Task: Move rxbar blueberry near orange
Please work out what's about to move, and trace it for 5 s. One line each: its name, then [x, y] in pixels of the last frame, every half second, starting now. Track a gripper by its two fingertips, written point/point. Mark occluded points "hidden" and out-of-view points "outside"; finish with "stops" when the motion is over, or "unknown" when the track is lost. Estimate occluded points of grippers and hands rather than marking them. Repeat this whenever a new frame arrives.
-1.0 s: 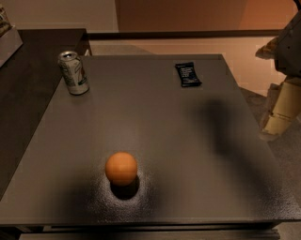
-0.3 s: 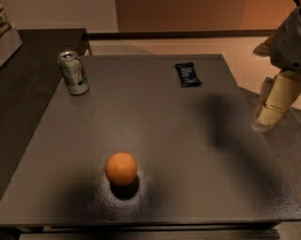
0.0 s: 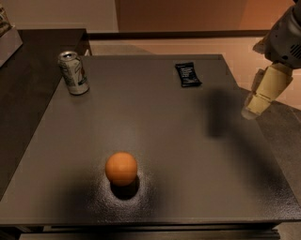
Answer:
robot gripper with tan fingers: [247, 116]/[254, 48] [229, 99]/[250, 45] [207, 89]/[239, 46] [191, 82]/[232, 53] [175, 78]/[228, 59] [172, 80]/[226, 65] [169, 82]/[224, 71] [170, 83]/[221, 74] [173, 82]/[214, 75] [184, 78]/[203, 75] [186, 79]/[202, 75]

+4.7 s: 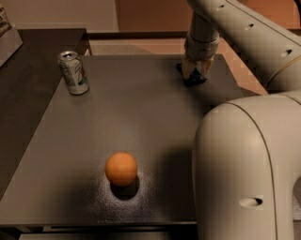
dark blue rxbar blueberry snack bar: [191, 74] [191, 74] [190, 75] [188, 80] [183, 95] [175, 110] [166, 132] [168, 143] [167, 146] [162, 149] [159, 153]
robot gripper with tan fingers: [186, 78]/[203, 75] [186, 79]/[202, 75] [188, 82]/[202, 77] [189, 90]/[200, 82] [189, 102]/[196, 93] [183, 117]/[188, 107] [176, 137]/[181, 126] [179, 152]/[183, 138] [178, 154]/[182, 140] [174, 155]/[178, 143] [169, 160]/[174, 147]

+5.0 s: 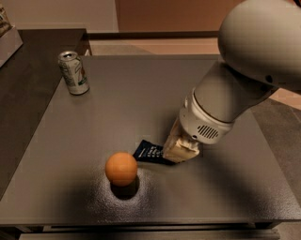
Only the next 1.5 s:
robot gripper with tan fingers: [169, 160]/[174, 147] [169, 162]/[173, 148] [168, 176]/[171, 137] [168, 190]/[170, 126]

